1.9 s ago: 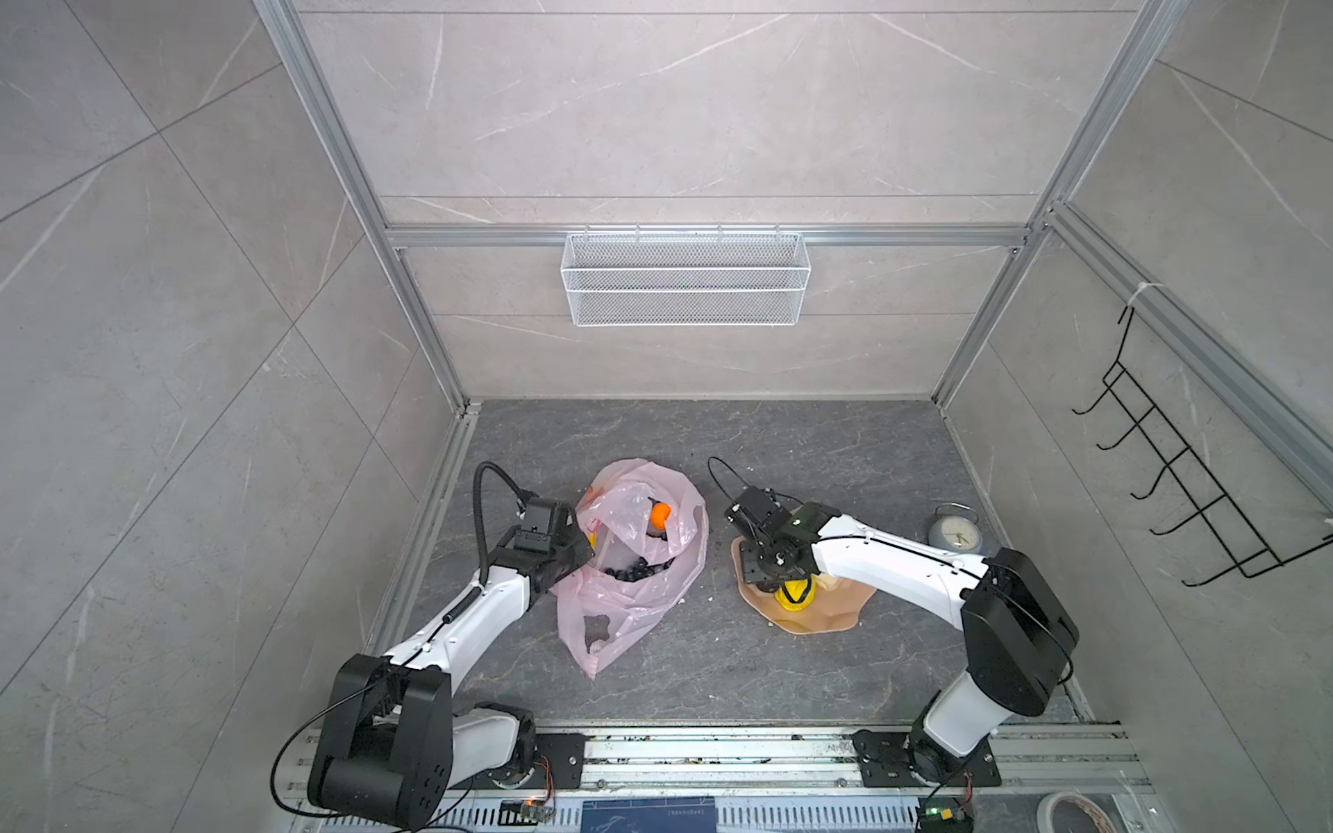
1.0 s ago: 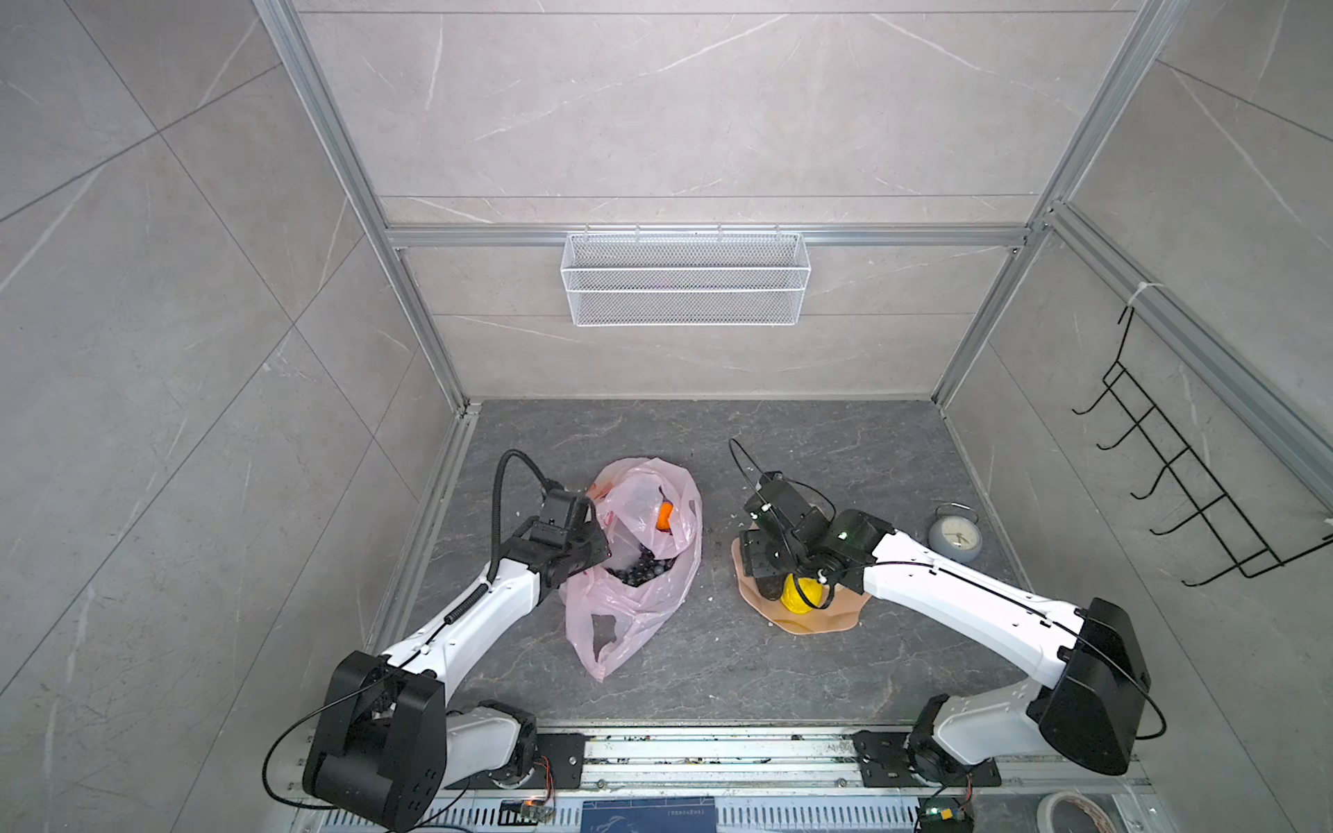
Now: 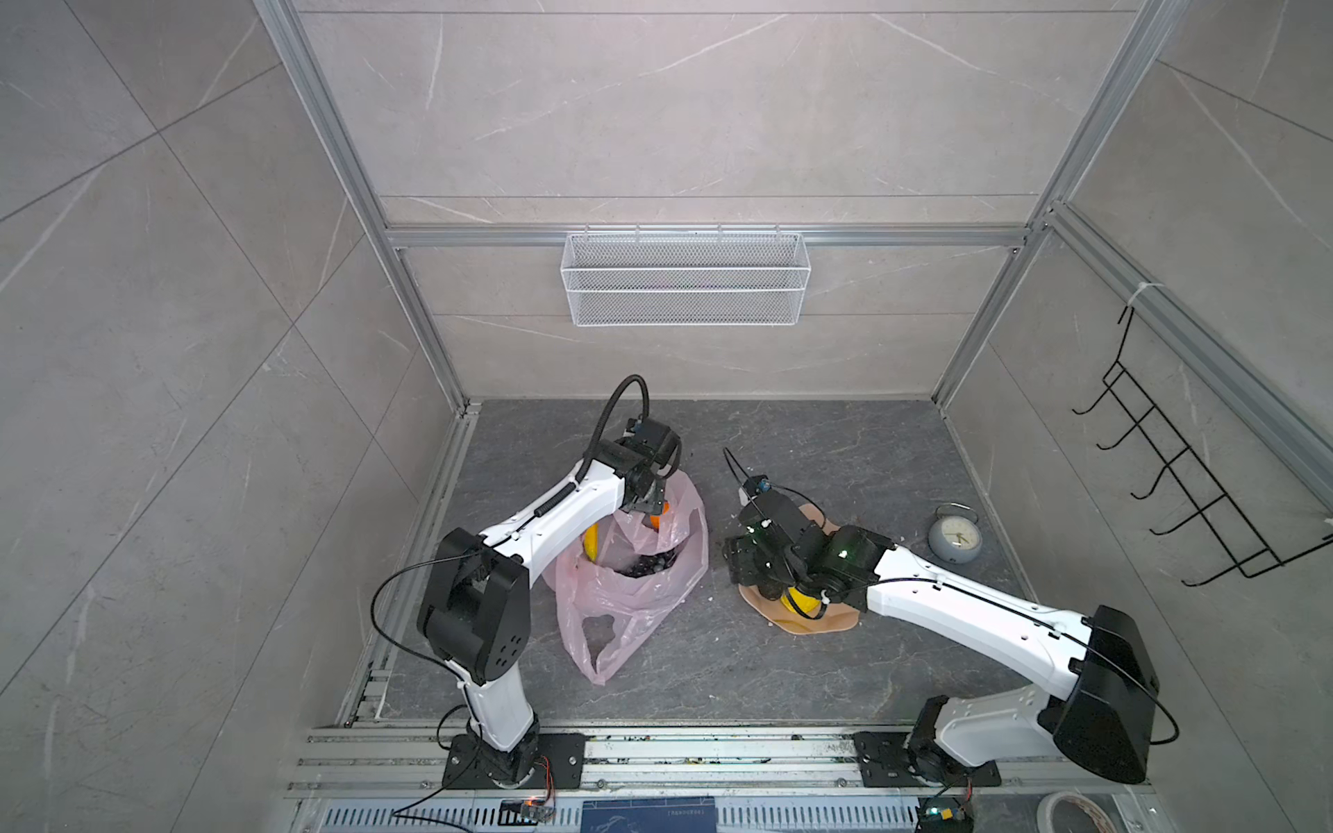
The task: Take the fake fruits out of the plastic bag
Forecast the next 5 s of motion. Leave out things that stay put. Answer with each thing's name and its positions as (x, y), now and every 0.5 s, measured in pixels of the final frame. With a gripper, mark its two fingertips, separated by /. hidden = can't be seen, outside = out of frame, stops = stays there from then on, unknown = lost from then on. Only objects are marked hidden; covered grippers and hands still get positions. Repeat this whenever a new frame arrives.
pink plastic bag: (627, 566) (628, 566) (622, 566) (613, 563) (599, 556) (596, 562) (600, 572) stops
orange fruit: (656, 514) (655, 510) (642, 513) hidden (569, 521) hidden (579, 539) hidden hidden hidden hidden
dark grape bunch: (648, 562) (648, 561) (641, 559) (625, 544) hidden hidden (610, 571) stops
left gripper: (664, 502)/(648, 508) (670, 495)/(658, 501) (645, 470)/(637, 477) (618, 465)/(612, 472) (569, 501)/(565, 509) (547, 514)/(543, 522) (524, 530)/(520, 538) (532, 526)/(528, 534) (537, 519)/(532, 528) stops
right gripper: (727, 552)/(737, 581) (727, 553)/(737, 582) (711, 560)/(724, 589) (664, 575)/(683, 604) (600, 551)/(617, 580) (584, 565)/(599, 592) (595, 588)/(611, 613) (586, 572)/(603, 599) (577, 549)/(594, 576) (566, 532)/(583, 554) (563, 533)/(579, 554)

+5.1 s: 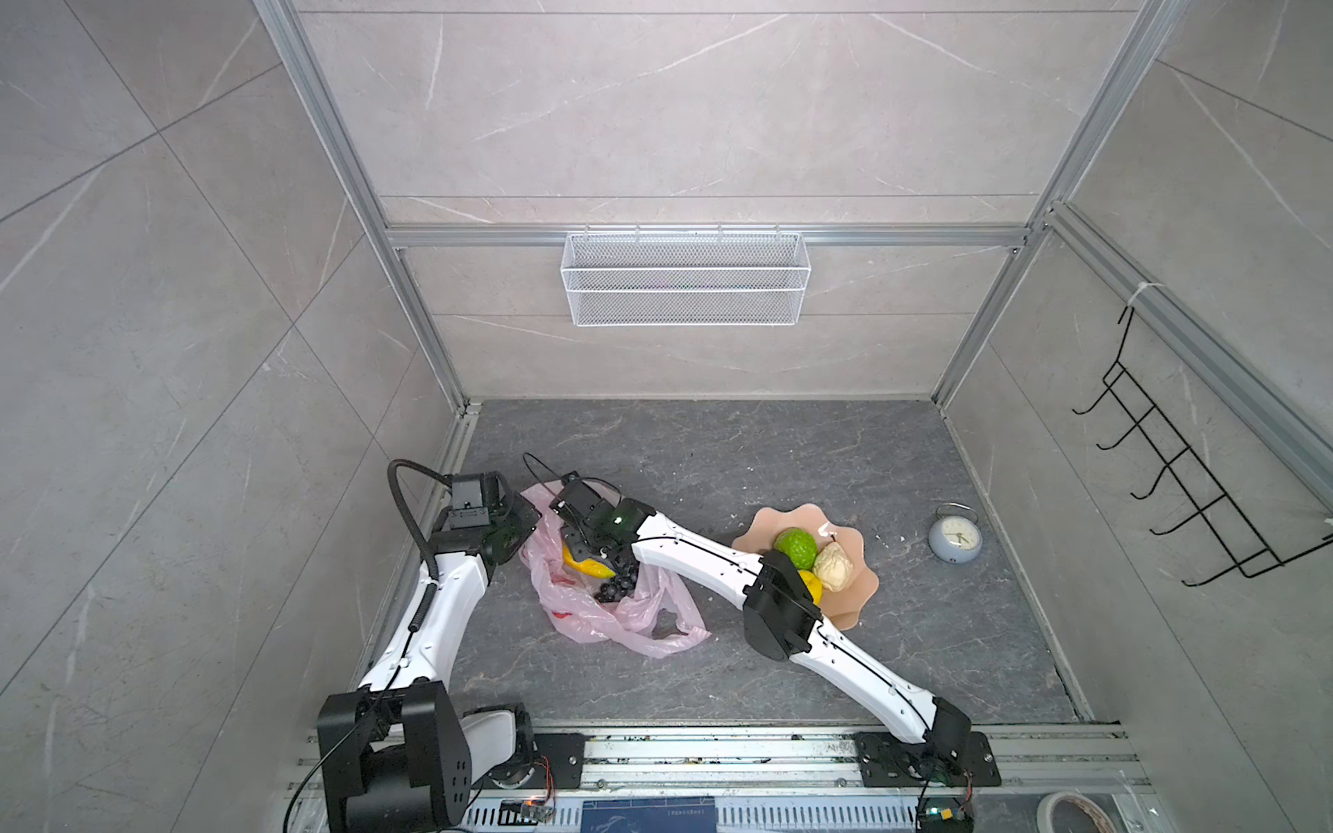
orange fruit: hidden hidden hidden (677, 569) (776, 548) (794, 536) (812, 525) (816, 533) stops
left gripper: (535, 514)/(531, 523) (535, 514)/(531, 523) (539, 514)/(535, 523) (544, 514)/(539, 523) (544, 515)/(540, 523) (545, 516)/(541, 524) (546, 516)/(541, 525) (546, 516)/(541, 525) (554, 519)/(550, 527) (589, 508)/(585, 519) (562, 507)/(558, 516)
right gripper: (562, 533)/(579, 554) (567, 533)/(583, 554) (585, 544)/(600, 566) (666, 566)/(683, 589) (768, 541)/(781, 566) (788, 528)/(801, 551) (808, 514)/(821, 537) (808, 519)/(825, 544) (821, 512)/(837, 541) (689, 548)/(704, 577) (617, 536)/(629, 564)

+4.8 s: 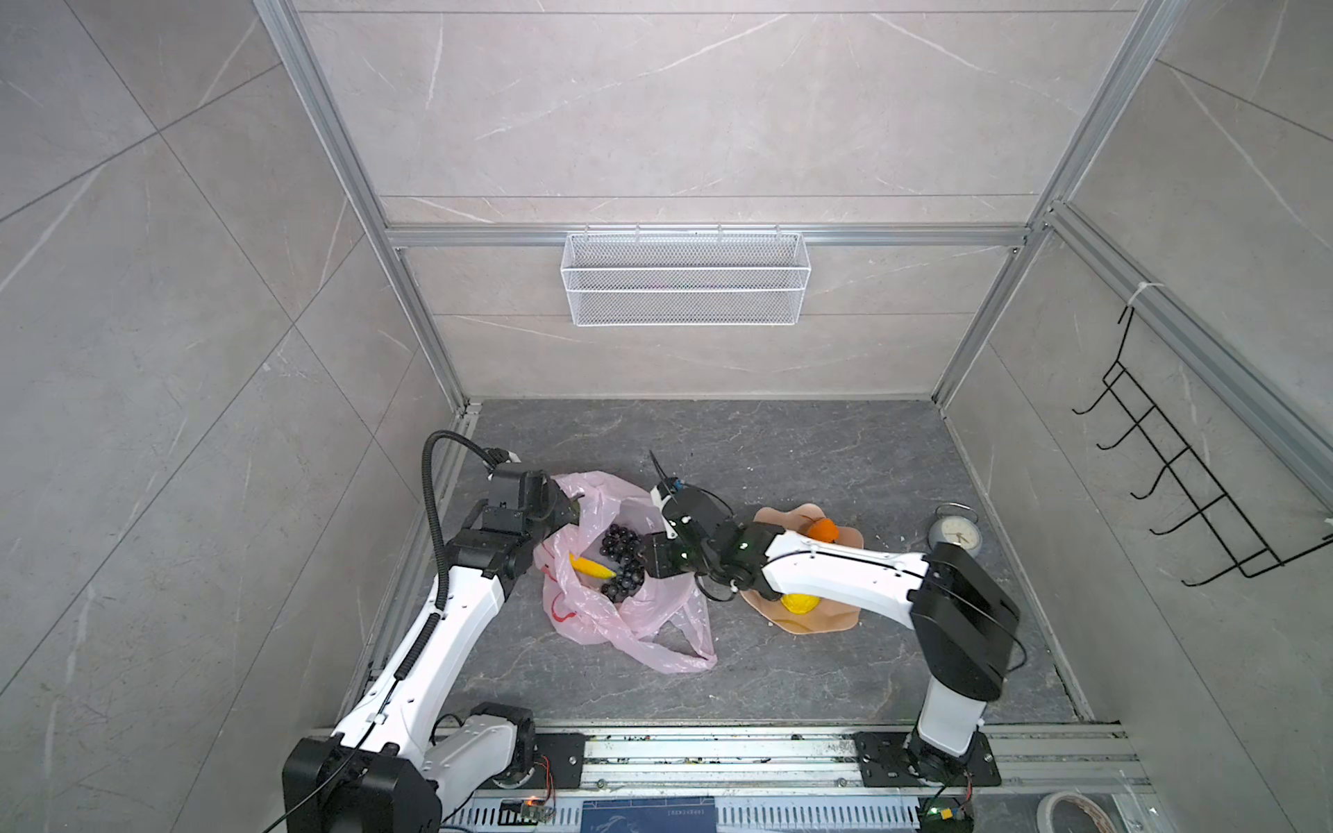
pink plastic bag: (625, 571) (610, 569) (601, 563) (594, 560) (620, 560) (638, 563) stops
green avocado: hidden hidden hidden hidden hidden hidden hidden (621, 531) (635, 530) (689, 520) (758, 553)
yellow banana: (589, 564) (583, 562) (586, 561) (588, 559) (609, 562) stops
left gripper: (577, 506)/(573, 516) (539, 508)/(535, 516) (545, 506)/(541, 514) (552, 504)/(548, 512) (574, 526)/(569, 535) (579, 543)/(575, 551) (575, 541)/(571, 550) (571, 529)/(567, 538) stops
right gripper: (642, 544)/(652, 573) (581, 525)/(596, 550) (577, 520)/(590, 545) (574, 514)/(588, 539) (588, 504)/(604, 527) (598, 506)/(614, 528) (594, 516)/(610, 539) (607, 525)/(622, 552) (624, 532)/(643, 554) (679, 530)/(701, 545) (758, 551)/(769, 574)

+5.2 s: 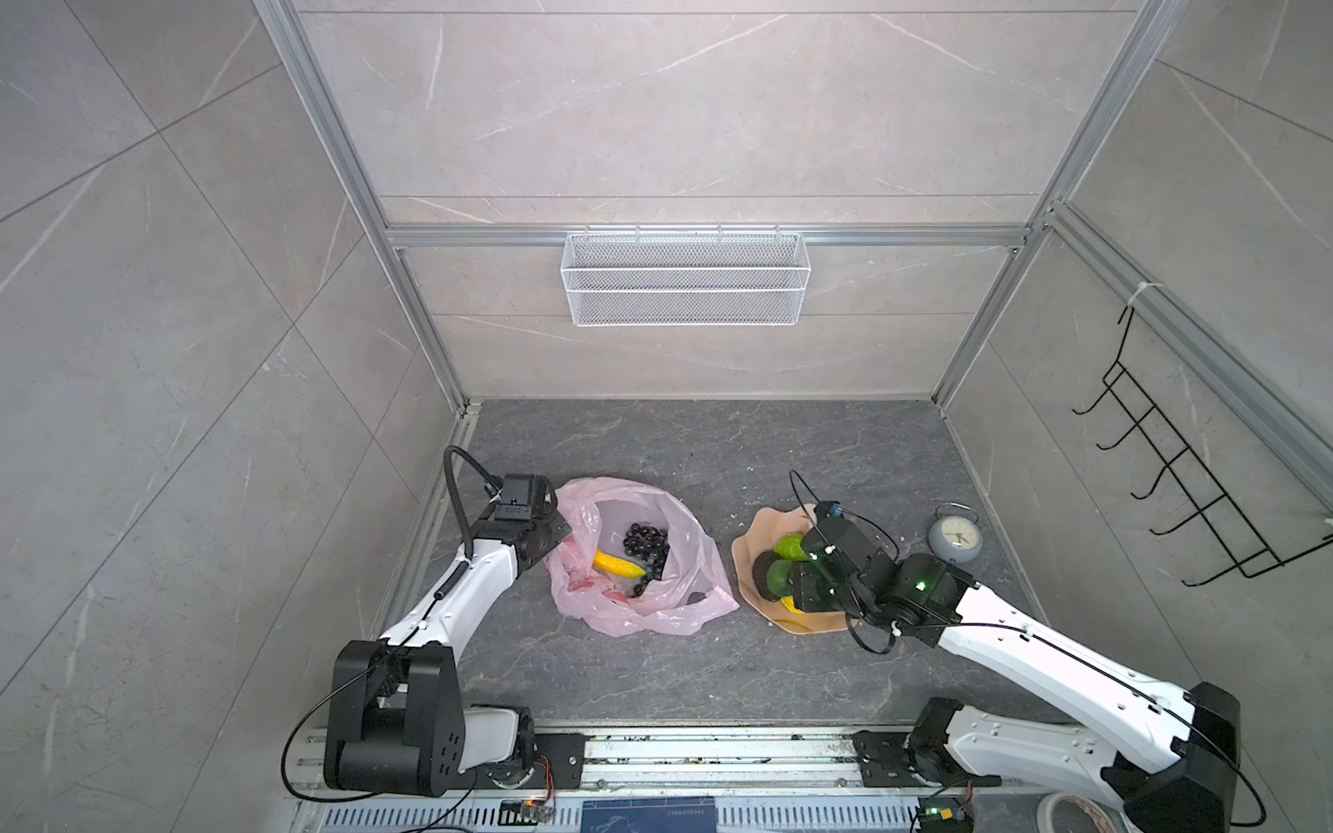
green avocado: (783, 579) (771, 598) (771, 598) (771, 598) (772, 601) (769, 543) (767, 531) (764, 531) hidden (764, 529) (764, 529)
left gripper: (569, 527)/(564, 535) (569, 527)/(564, 535) (569, 527)/(564, 535) (569, 527)/(564, 535) (569, 527)/(564, 535) (569, 527)/(564, 535) (569, 527)/(564, 535) (582, 534)/(578, 542) (592, 541)/(588, 550) (607, 550)/(601, 560) (612, 565)/(606, 575)
right gripper: (789, 566)/(794, 598) (812, 589)/(816, 621) (776, 589)/(789, 618) (753, 589)/(773, 616) (757, 593)/(779, 615) (756, 535)/(776, 558) (753, 519)/(773, 542) (744, 513)/(764, 537) (667, 532)/(682, 562) (629, 565)/(642, 594) (619, 585)/(631, 612)

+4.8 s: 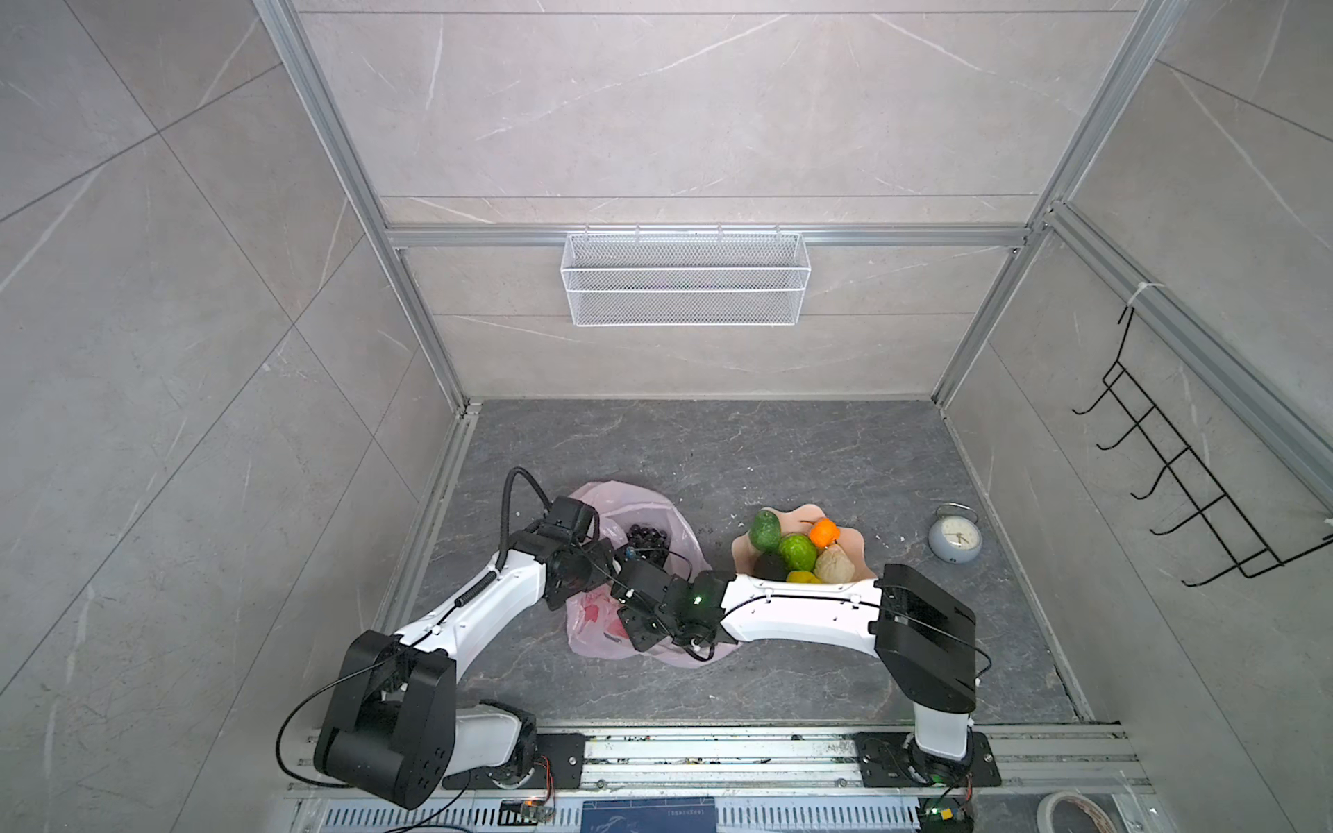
pink plastic bag: (642, 575) (640, 577) (634, 579) (629, 581) (629, 581) (629, 581) (625, 585) (621, 585) (616, 581) (610, 577) (605, 576)
yellow banana: hidden (620, 569) (608, 565) (600, 562) hidden hidden (604, 554) (615, 558) (615, 570) (619, 582) (682, 559)
left gripper: (617, 560)/(610, 571) (602, 573)/(596, 584) (588, 584)/(581, 593) (575, 591)/(569, 600) (571, 591)/(564, 600) (571, 591)/(564, 600) (571, 588)/(564, 596) (569, 576)/(563, 585) (568, 560)/(561, 568) (566, 544)/(560, 552) (559, 544)/(552, 552)
right gripper: (614, 581)/(627, 608) (621, 587)/(633, 613) (606, 577)/(623, 601) (593, 569)/(614, 590) (586, 565)/(605, 584) (589, 566)/(604, 581) (598, 563)/(613, 577) (618, 570)/(633, 582) (626, 595)/(640, 595) (635, 620)/(650, 607) (695, 605)/(710, 592)

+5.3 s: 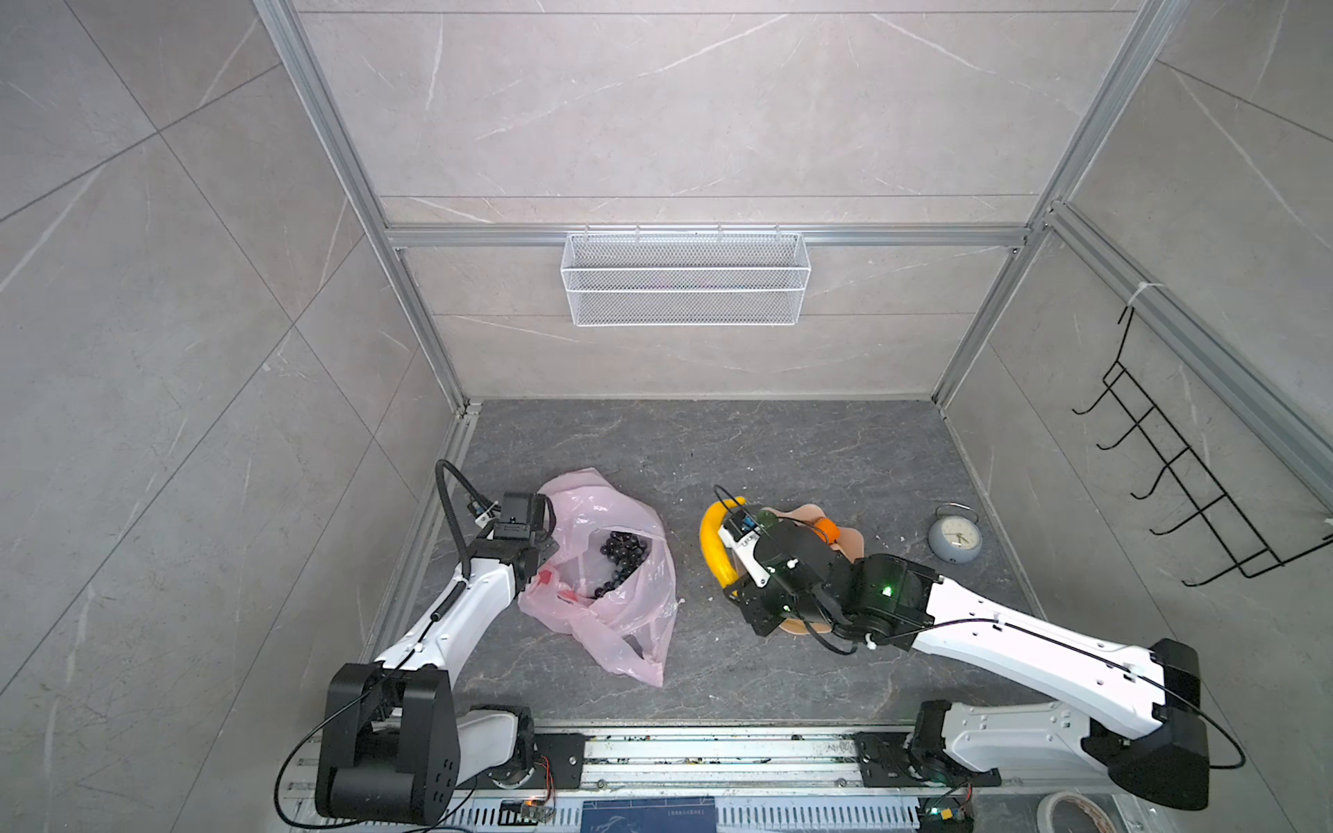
yellow banana: (721, 546) (764, 550) (764, 589) stops
left gripper: (554, 544)/(548, 552) (556, 550)/(550, 558) (556, 550)/(550, 558) (556, 550)/(550, 558) (556, 550)/(550, 558) (567, 550)/(560, 559) (580, 551)/(574, 560) (591, 551)/(585, 560) stops
right gripper: (731, 596)/(746, 583) (764, 591)/(781, 583) (756, 604)/(775, 596) (752, 608)/(777, 597) (752, 608)/(779, 598) (708, 589)/(734, 586) (654, 565)/(677, 573) (616, 544)/(637, 558) (620, 531)/(642, 541) stops

